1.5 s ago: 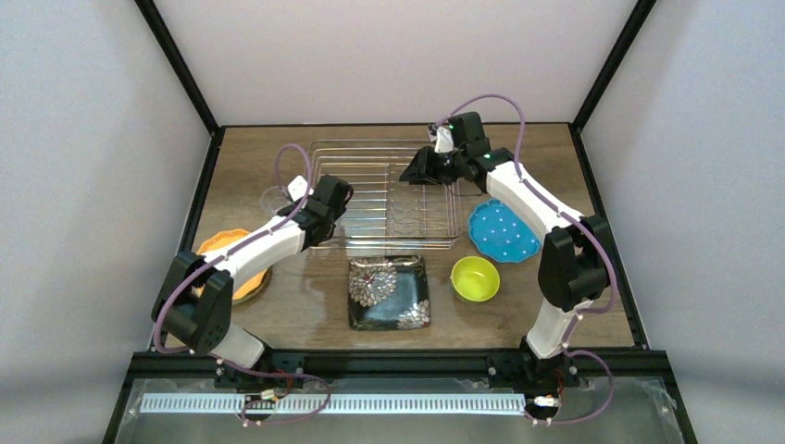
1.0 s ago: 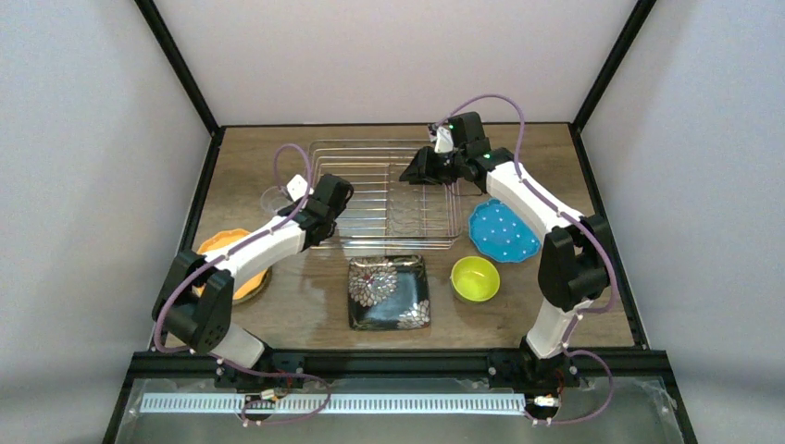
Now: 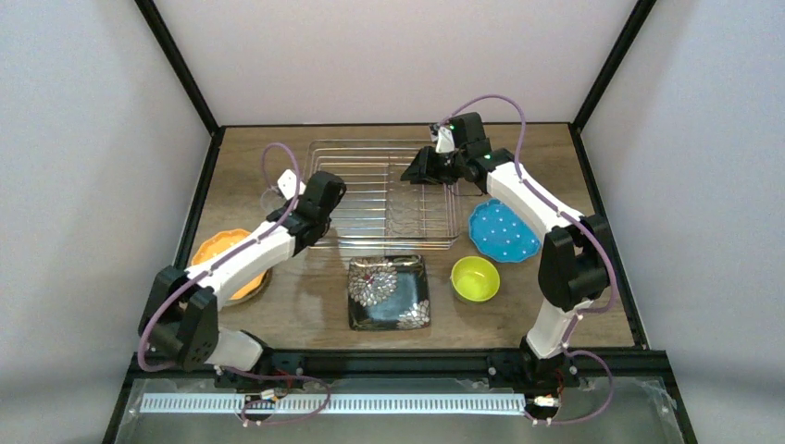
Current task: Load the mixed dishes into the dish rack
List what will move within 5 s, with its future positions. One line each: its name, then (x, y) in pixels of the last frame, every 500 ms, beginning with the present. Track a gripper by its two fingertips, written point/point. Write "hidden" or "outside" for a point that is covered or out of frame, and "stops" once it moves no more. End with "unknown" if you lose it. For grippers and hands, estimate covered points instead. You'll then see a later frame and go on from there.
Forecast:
clear faceted glass: hidden hidden hidden (374, 163) (402, 155) (426, 145) (446, 148) (448, 155) (450, 158) stops
left gripper: (330, 222)/(320, 232) (345, 201)/(336, 211) (359, 179)/(351, 189) (374, 158)/(367, 168) (399, 148)/(392, 158) (419, 139)/(413, 149) (440, 142)/(432, 153) (443, 146)/(435, 157) (446, 147)/(439, 158) (446, 148)/(439, 159) (442, 152)/(436, 162)
right gripper: (400, 179)/(410, 184) (406, 172)/(415, 178) (411, 165)/(419, 172) (417, 158)/(424, 166) (434, 156)/(442, 164) (459, 153)/(466, 160) (473, 150)/(480, 159) (475, 151)/(482, 160) (475, 153)/(483, 161) (474, 154)/(481, 163) (471, 157)/(478, 165)

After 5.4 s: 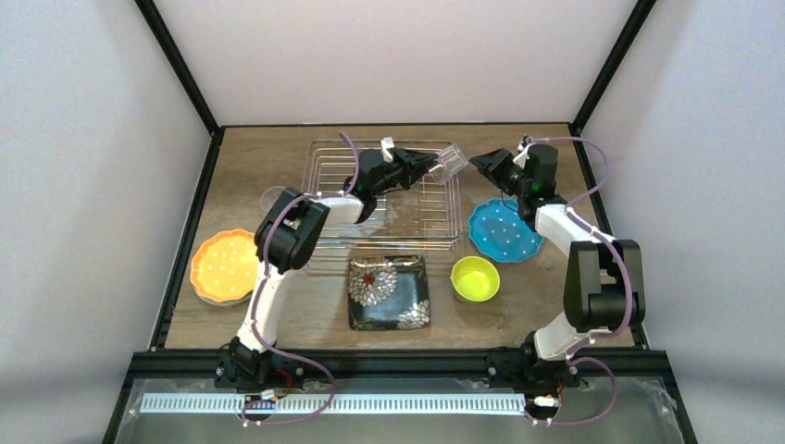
clear faceted glass: (448, 163) (445, 164) (443, 164) (441, 164) (440, 164) (440, 166) (434, 167) stops
left gripper: (439, 156)/(434, 166) (436, 157)/(430, 167) (432, 158)/(427, 169) (430, 159)/(423, 172) (429, 159)/(420, 174) (428, 166)/(420, 179) (421, 170)/(412, 184) (414, 174)/(404, 187) (408, 168)/(400, 183) (409, 163)/(400, 178) (411, 161)/(402, 174)
right gripper: (469, 159)/(476, 167) (467, 160)/(474, 168) (465, 160)/(472, 170) (463, 161)/(471, 171) (462, 162)/(470, 172) (461, 162)/(469, 172) (460, 160)/(469, 170) (460, 157)/(469, 167) (461, 151)/(469, 161) stops

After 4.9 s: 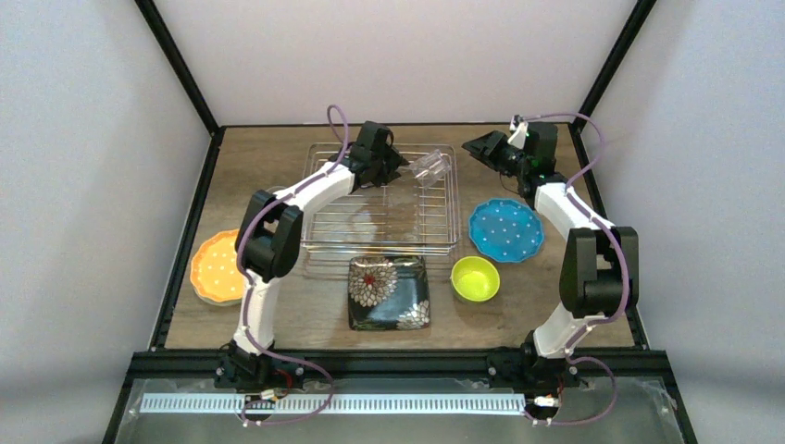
left gripper: (410, 162)/(401, 175) (415, 157)/(406, 169) (417, 161)/(410, 173) (416, 162)/(409, 173) (414, 163)/(409, 174) (415, 161)/(410, 173) (421, 156)/(415, 168) (423, 158)/(416, 170) (423, 158)/(417, 170) stops

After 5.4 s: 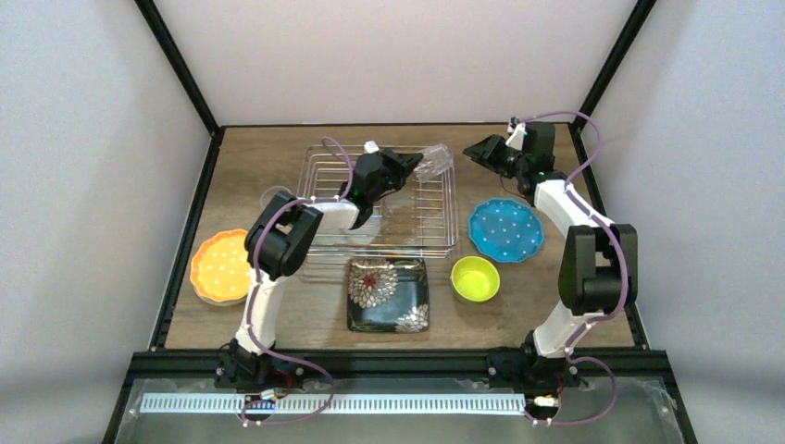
left gripper: (423, 155)/(418, 163) (423, 152)/(418, 161) (423, 150)/(419, 159) (423, 148)/(419, 157) (423, 146)/(419, 155) (423, 144)/(419, 152) (423, 142)/(420, 150) (423, 140)/(420, 148) (423, 138)/(420, 146) stops
right gripper: (462, 151)/(471, 159) (461, 150)/(469, 159) (459, 150)/(468, 158) (458, 150)/(466, 157) (456, 149)/(464, 156) (455, 149)/(462, 156) (453, 148)/(461, 155) (452, 148)/(459, 154) stops

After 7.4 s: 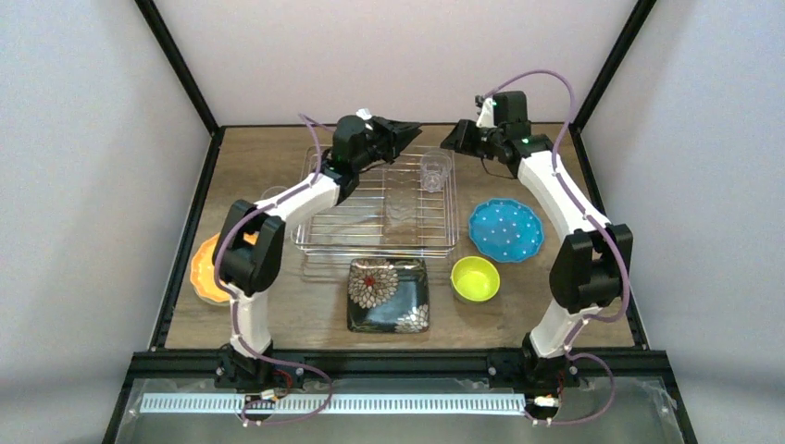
clear drinking glass: (278, 204) hidden (280, 206) (280, 206) (280, 206) (283, 206) (282, 202) (281, 165) (308, 130) (362, 159) (416, 187)
left gripper: (422, 124)/(422, 131) (391, 140)/(384, 150) (308, 177)/(298, 190) (282, 190)/(273, 213) (280, 196)/(272, 218) (282, 197)/(275, 219) (280, 195)/(274, 215) (276, 164)/(271, 180) (299, 134)/(294, 144) (357, 155)/(348, 163) (415, 177)/(403, 181)
right gripper: (440, 145)/(445, 148) (432, 167)/(438, 170) (429, 177)/(435, 180) (432, 179)/(439, 184) (432, 179)/(439, 184) (431, 178)/(438, 183) (430, 178)/(438, 183) (435, 174)/(442, 179) (451, 167)/(458, 172) (474, 164)/(481, 170) (497, 161)/(503, 167)

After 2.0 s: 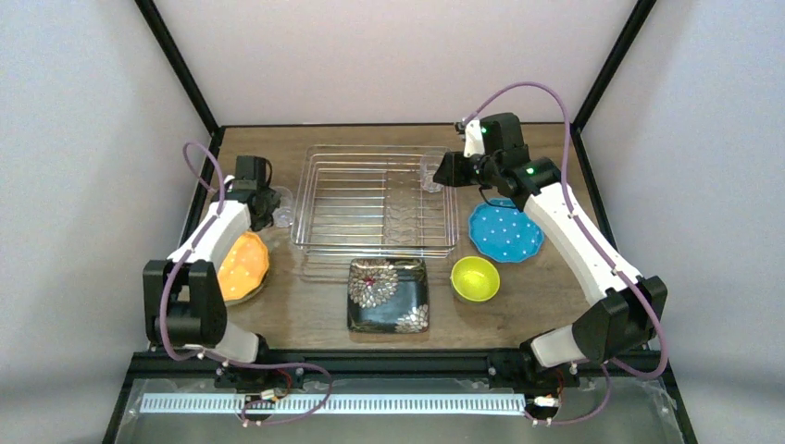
clear drinking glass: (280, 206) (283, 206) (282, 202) (281, 165) (308, 130) (362, 159) (416, 187) (430, 197) (433, 198) (432, 199) (429, 203)
left gripper: (280, 196)/(272, 218) (282, 197)/(275, 219) (280, 195)/(274, 215) (276, 164)/(271, 180) (299, 134)/(294, 144) (357, 155)/(348, 163) (415, 177)/(403, 181) (430, 186)/(417, 190) stops
right gripper: (432, 179)/(439, 184) (431, 178)/(438, 183) (430, 178)/(438, 183) (435, 174)/(442, 179) (451, 167)/(458, 172) (474, 164)/(481, 170) (497, 161)/(503, 167) stops

